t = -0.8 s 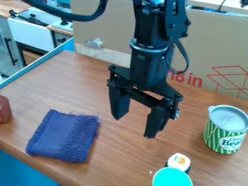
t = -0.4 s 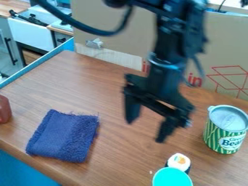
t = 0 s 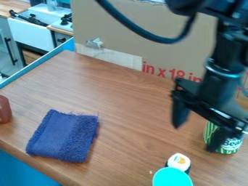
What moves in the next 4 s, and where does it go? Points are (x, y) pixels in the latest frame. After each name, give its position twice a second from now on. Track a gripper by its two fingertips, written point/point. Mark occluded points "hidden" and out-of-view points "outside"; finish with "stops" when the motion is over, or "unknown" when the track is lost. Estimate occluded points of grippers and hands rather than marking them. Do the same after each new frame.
green beans can: (226, 129) (226, 129) (225, 129) (224, 128) (213, 124) (187, 115) (160, 106) (130, 97) (102, 90)
black robot gripper: (177, 127)/(210, 151) (224, 135)/(247, 160) (233, 137)/(247, 157) (243, 139)/(247, 155) (237, 137)/(242, 150) (208, 129)/(225, 140) (180, 120)/(209, 130) (147, 108)/(173, 117) (116, 94)/(140, 103)

